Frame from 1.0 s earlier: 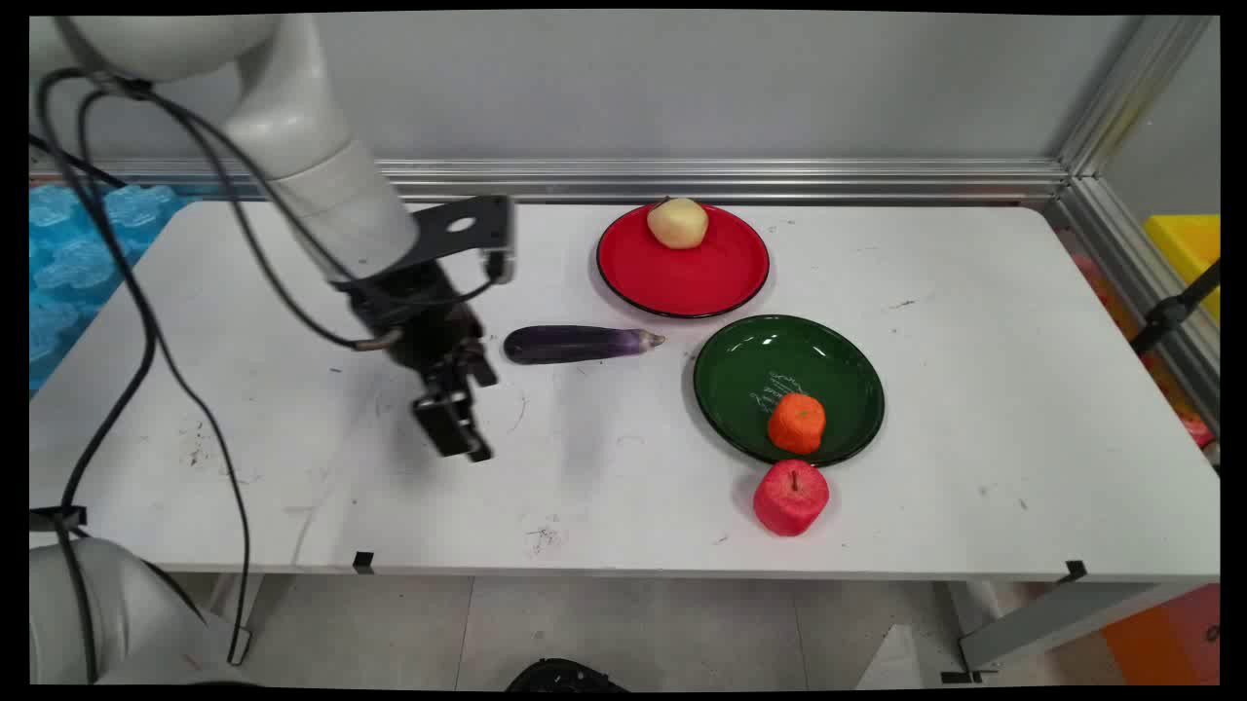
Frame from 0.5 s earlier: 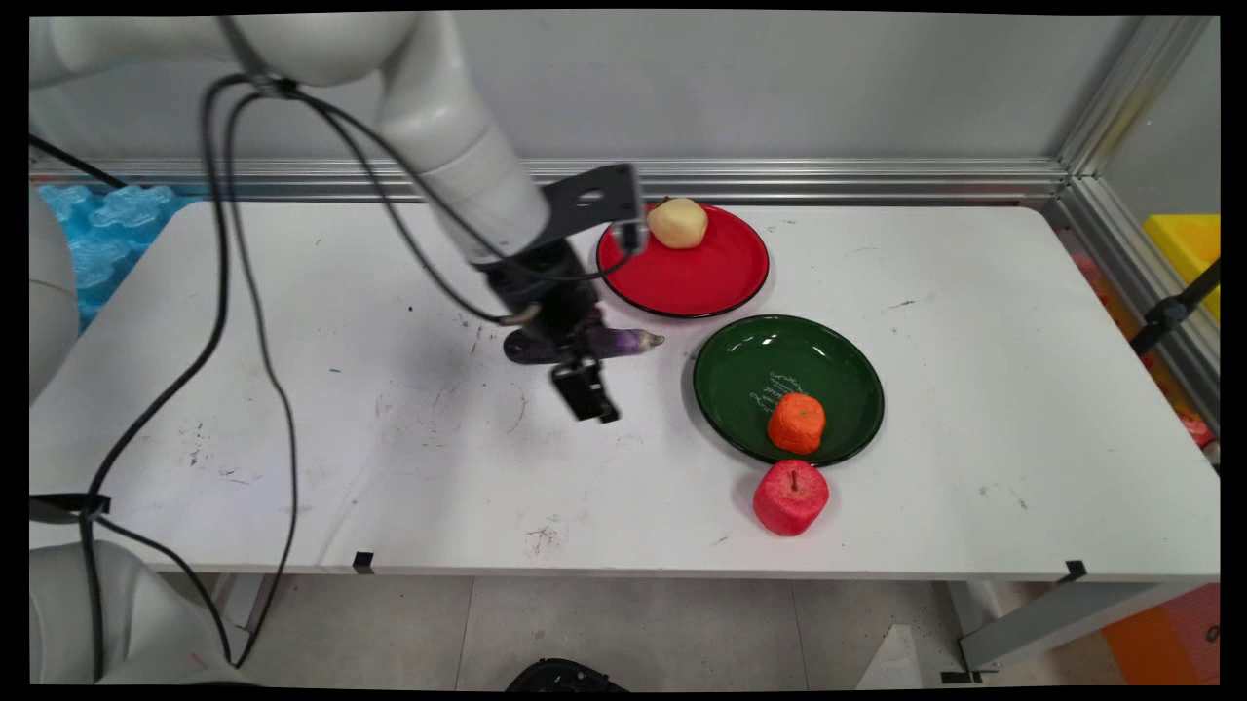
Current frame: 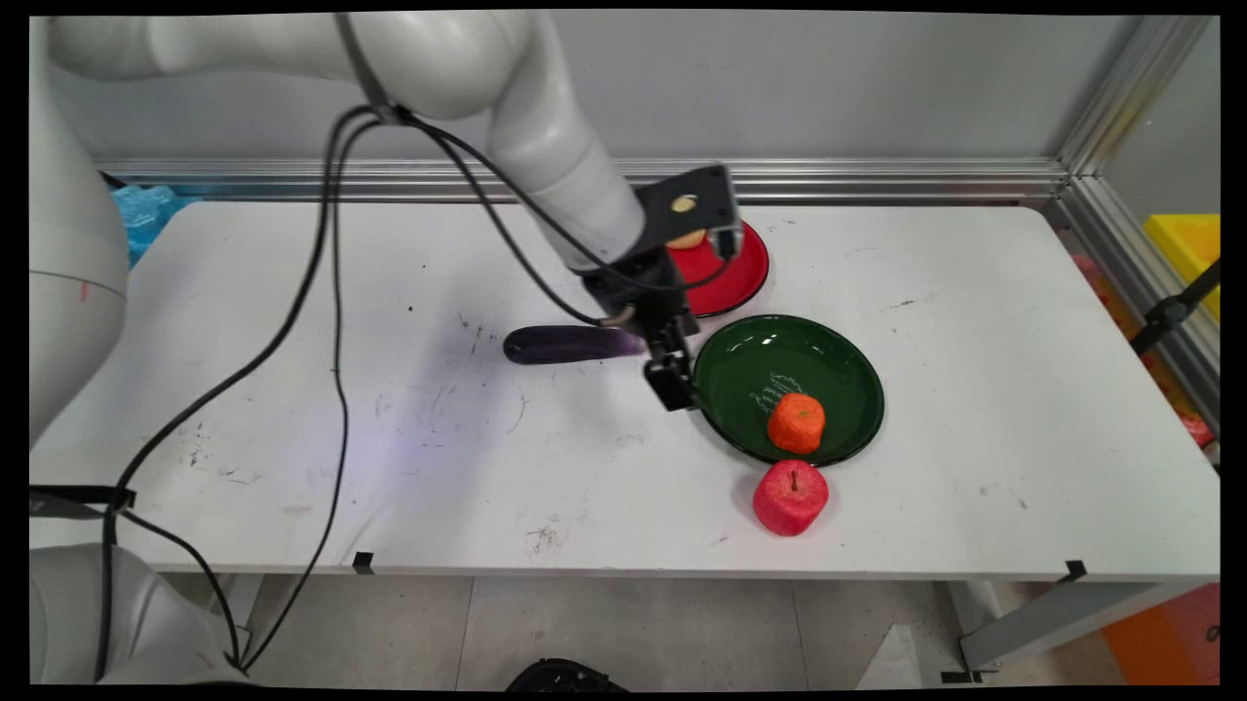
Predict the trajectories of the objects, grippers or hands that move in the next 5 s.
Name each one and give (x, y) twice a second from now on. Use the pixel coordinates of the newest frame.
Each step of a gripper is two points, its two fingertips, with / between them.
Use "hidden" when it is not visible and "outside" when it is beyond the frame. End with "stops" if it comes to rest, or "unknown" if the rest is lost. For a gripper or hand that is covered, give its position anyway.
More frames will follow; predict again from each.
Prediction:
orange tangerine: (795, 423) (795, 423) (796, 422) (796, 421) (797, 421) (802, 421) (795, 400) (750, 378) (693, 361) (641, 365) (596, 369)
robot gripper: (690, 401)/(690, 329) (747, 408)/(742, 340) (767, 417)/(763, 354) (778, 428)/(776, 368) (790, 439)/(789, 382) (796, 434)/(794, 393) (790, 412)/(788, 376) (744, 390)/(744, 356) (687, 372)/(689, 339) (635, 376)/(638, 343) (590, 381)/(594, 347)

